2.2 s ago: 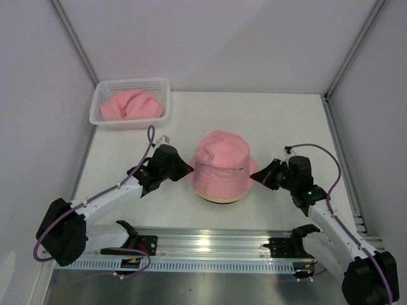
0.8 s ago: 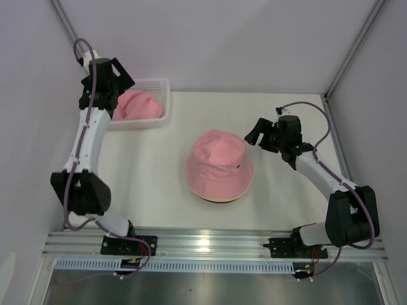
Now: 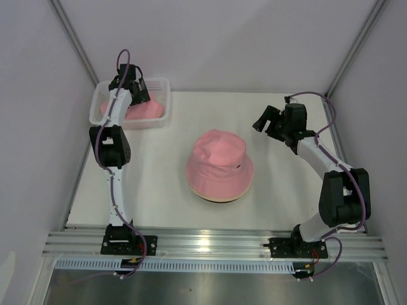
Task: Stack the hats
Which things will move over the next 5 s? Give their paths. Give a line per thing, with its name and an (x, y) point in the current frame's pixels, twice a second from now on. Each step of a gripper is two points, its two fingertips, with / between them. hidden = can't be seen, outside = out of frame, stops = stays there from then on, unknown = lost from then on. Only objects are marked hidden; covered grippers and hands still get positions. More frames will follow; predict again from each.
pink bucket hat with strawberry emblem: (132, 106) (132, 106) (132, 106) (132, 106) (136, 79) (192, 102) (209, 119) (219, 133) (224, 144) (223, 148) (223, 149)
robot's left gripper: (129, 107)/(145, 102) (128, 104)/(138, 101) (129, 104)/(140, 100) (134, 102)/(134, 102) (126, 61)/(126, 61) (181, 82)/(181, 82) (201, 105)/(201, 105) (215, 111)/(215, 111) (217, 139)/(217, 139) (169, 140)/(193, 136) (168, 162)/(177, 150)
robot's right gripper: (254, 125)/(269, 132) (253, 123)/(267, 130) (253, 120)/(268, 127) (253, 119)/(268, 126) (250, 92)/(263, 98) (254, 96)/(259, 105) (256, 119)/(254, 130) (249, 122)/(248, 130) (252, 139)/(252, 139) (252, 154)/(252, 154) (251, 152)/(251, 153)

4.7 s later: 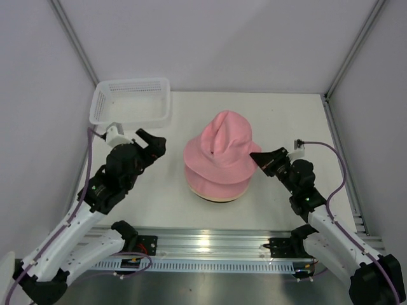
pink bucket hat with strawberry emblem: (223, 149) (223, 149) (223, 149) (220, 149) (220, 150) (220, 150) (219, 149) (218, 147) (218, 154) (219, 159) (220, 159)
robot's left gripper: (147, 151)/(165, 139) (179, 157)/(186, 146) (191, 151)/(191, 150) (186, 149)/(186, 149) (187, 152)/(187, 152) (190, 155)/(190, 155) (187, 153)/(187, 153) (185, 151)/(185, 151) (185, 162)/(185, 162) (189, 166)/(189, 166) (179, 172)/(184, 168)
robot's right gripper: (252, 153)/(252, 153) (251, 153)/(251, 153) (250, 153)/(251, 154) (257, 150)/(259, 153) (254, 152)/(257, 157) (251, 155)/(252, 159) (253, 149)/(253, 149) (255, 141)/(255, 141) (255, 152)/(255, 152) (251, 157)/(251, 157) (251, 155)/(251, 155)

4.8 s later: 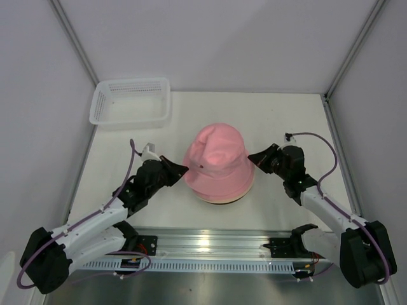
pink bucket hat with strawberry emblem: (219, 159) (221, 158) (222, 153) (222, 151) (224, 152) (225, 152) (226, 154) (225, 156) (225, 158) stops
pink bucket hat with dark emblem: (221, 167) (222, 165) (223, 160) (224, 158) (224, 158) (227, 158) (227, 159) (226, 162) stops
beige bucket hat: (221, 171) (223, 168) (224, 163) (224, 162) (225, 161) (227, 161) (227, 162) (226, 166) stops
black hat: (221, 173) (223, 170) (224, 165) (225, 164) (226, 163) (228, 163) (228, 164) (226, 168) stops
robot's left gripper: (186, 168)/(187, 168) (160, 154)/(169, 148) (176, 145)/(182, 141) (185, 149)/(190, 144) (193, 151)/(193, 151) (200, 160)/(200, 160) (186, 160)/(189, 159) (178, 163)/(184, 154) (190, 167)/(193, 159) (197, 166)/(197, 166) (205, 169)/(205, 169)
robot's right gripper: (250, 156)/(250, 156) (250, 151)/(250, 151) (245, 141)/(245, 141) (241, 137)/(241, 137) (242, 138)/(242, 138) (245, 139)/(245, 139) (249, 141)/(249, 141) (253, 156)/(253, 156) (257, 158)/(257, 158) stops

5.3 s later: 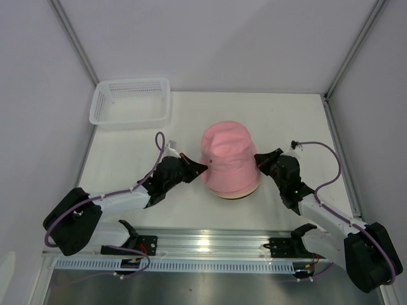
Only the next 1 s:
robot's left gripper: (206, 167)/(206, 167) (177, 163)/(190, 156) (133, 117)/(154, 107)
robot's right gripper: (256, 155)/(256, 155) (254, 143)/(270, 150) (290, 106)/(310, 116)

